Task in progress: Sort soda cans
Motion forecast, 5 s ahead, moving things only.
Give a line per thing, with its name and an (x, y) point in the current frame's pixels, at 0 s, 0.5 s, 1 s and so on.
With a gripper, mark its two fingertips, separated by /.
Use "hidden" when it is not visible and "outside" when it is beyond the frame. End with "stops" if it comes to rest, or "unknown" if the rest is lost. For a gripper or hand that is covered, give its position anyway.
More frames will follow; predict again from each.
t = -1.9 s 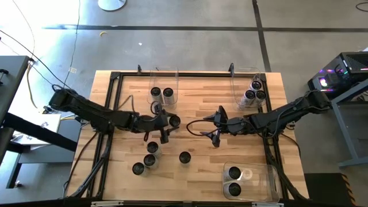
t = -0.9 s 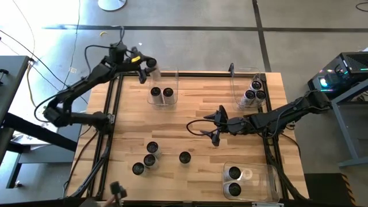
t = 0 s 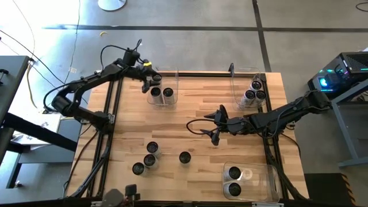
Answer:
silver soda can with black top: (185, 159) (185, 159) (185, 159) (185, 159) (185, 159) (185, 159) (185, 159) (185, 159) (185, 159) (185, 158) (188, 141)
robot's left gripper: (159, 76)/(160, 84) (159, 78)/(161, 86) (158, 78)/(159, 87) (157, 76)/(159, 85) (158, 78)/(160, 85) (158, 81)/(159, 89) (158, 77)/(160, 86) (158, 76)/(158, 89) (163, 101)/(162, 115) (168, 114)/(169, 129) (169, 110)/(174, 124)
robot's right gripper: (200, 130)/(204, 117) (200, 130)/(204, 117) (200, 130)/(204, 117) (200, 130)/(204, 117) (200, 130)/(204, 117) (200, 130)/(204, 117) (200, 130)/(204, 117) (199, 147)/(196, 132) (188, 160)/(182, 146) (185, 165)/(179, 152) (181, 145)/(181, 135)

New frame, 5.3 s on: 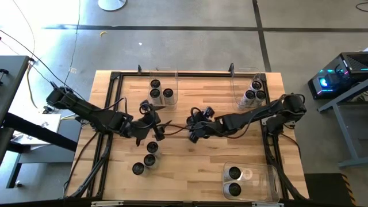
silver soda can with black top: (191, 124) (185, 128) (184, 129) (185, 128) (185, 128) (185, 127) (184, 125) (184, 124) (184, 123) stops
robot's left gripper: (165, 107)/(172, 120) (165, 110)/(170, 123) (166, 114)/(171, 127) (169, 119)/(173, 132) (176, 123)/(178, 135) (181, 123)/(181, 136) (175, 125)/(177, 138) (179, 123)/(180, 136) (178, 124)/(178, 136) (180, 123)/(180, 135) (179, 121)/(180, 133)
robot's right gripper: (187, 125)/(192, 117) (181, 133)/(182, 123) (181, 135)/(180, 124) (183, 130)/(184, 117) (194, 145)/(195, 134) (190, 133)/(191, 128) (192, 124)/(194, 120) (190, 130)/(191, 126) (192, 137)/(192, 132) (190, 127)/(191, 123) (191, 132)/(192, 127)

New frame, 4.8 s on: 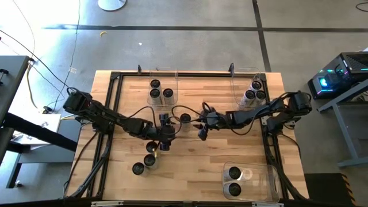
silver soda can with black top: (185, 122) (187, 122) (187, 121) (187, 121) (187, 121) (188, 123) (189, 124) (189, 123) (190, 117) (188, 101) (176, 77)
robot's left gripper: (176, 124)/(176, 136) (182, 122)/(182, 134) (174, 124)/(174, 136) (177, 119)/(179, 131) (182, 120)/(184, 132) (184, 124)/(185, 136) (183, 124)/(184, 136) (172, 115)/(175, 127) (151, 105)/(158, 116) (147, 104)/(154, 116) (144, 105)/(152, 116)
robot's right gripper: (193, 125)/(196, 121) (191, 130)/(192, 126) (195, 125)/(197, 121) (194, 129)/(197, 120) (189, 127)/(193, 116) (187, 126)/(190, 115) (186, 127)/(189, 116) (186, 124)/(189, 116) (187, 123)/(190, 114) (187, 101)/(190, 92) (173, 71)/(176, 62)

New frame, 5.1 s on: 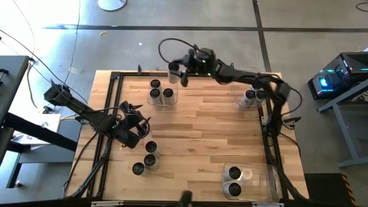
silver soda can with black top: (174, 73) (168, 83) (169, 87) (170, 90) stops
robot's left gripper: (143, 105)/(151, 116) (142, 106)/(150, 117) (142, 106)/(150, 116) (142, 105)/(150, 116) (142, 106)/(150, 116) (142, 107)/(150, 119) (139, 127)/(142, 140) (127, 143)/(131, 155) (132, 162)/(135, 175) (141, 167)/(143, 180) (144, 158)/(148, 171)
robot's right gripper: (170, 71)/(172, 63) (164, 82)/(166, 74) (166, 87)/(167, 80) (166, 90)/(168, 81) (166, 82)/(168, 73) (190, 106)/(191, 94) (183, 145)/(181, 133) (176, 143)/(175, 131) (180, 141)/(179, 130) (178, 147)/(179, 135) (176, 149)/(177, 137)

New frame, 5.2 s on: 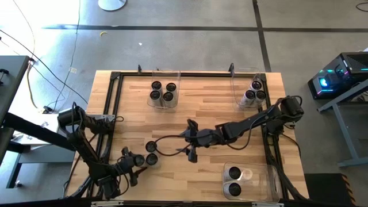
silver soda can with black top: (140, 163) (147, 147) (154, 131) (162, 120) (175, 126) (186, 132) (186, 135) (186, 133) (185, 132) (190, 129) (191, 129)
robot's left gripper: (144, 156)/(148, 167) (136, 136)/(142, 143) (137, 110)/(143, 118) (175, 112)/(175, 123) (189, 122)/(187, 130) (189, 132)/(187, 142) (191, 134)/(188, 144) (188, 128)/(187, 139) (184, 127)/(184, 138) (184, 125)/(184, 136) (186, 121)/(187, 132)
robot's right gripper: (176, 149)/(177, 137) (178, 148)/(179, 136) (191, 140)/(193, 127) (198, 142)/(200, 129) (204, 139)/(209, 128) (199, 137)/(204, 127) (194, 139)/(198, 128) (189, 138)/(191, 127) (192, 151)/(193, 139) (196, 135)/(199, 125) (193, 139)/(195, 128)

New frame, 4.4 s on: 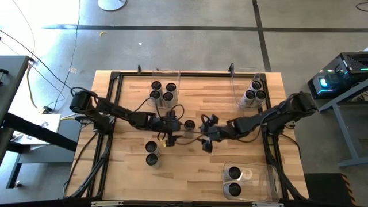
silver soda can with black top: (189, 129) (191, 129) (192, 129) (194, 129) (195, 127) (195, 127) (201, 117) (210, 106) (218, 97) (229, 92) (239, 88)
robot's left gripper: (182, 125)/(182, 136) (186, 121)/(187, 132) (183, 119)/(185, 130) (188, 121)/(191, 132) (186, 117)/(189, 128) (179, 119)/(182, 131) stops
robot's right gripper: (196, 139)/(199, 128) (192, 137)/(194, 127) (203, 143)/(205, 132) (196, 137)/(198, 126) (204, 142)/(206, 131) (196, 131)/(200, 120) (191, 129)/(193, 118) (192, 124)/(194, 115) (227, 82)/(235, 75) (236, 74)/(244, 68) (237, 81)/(244, 76)

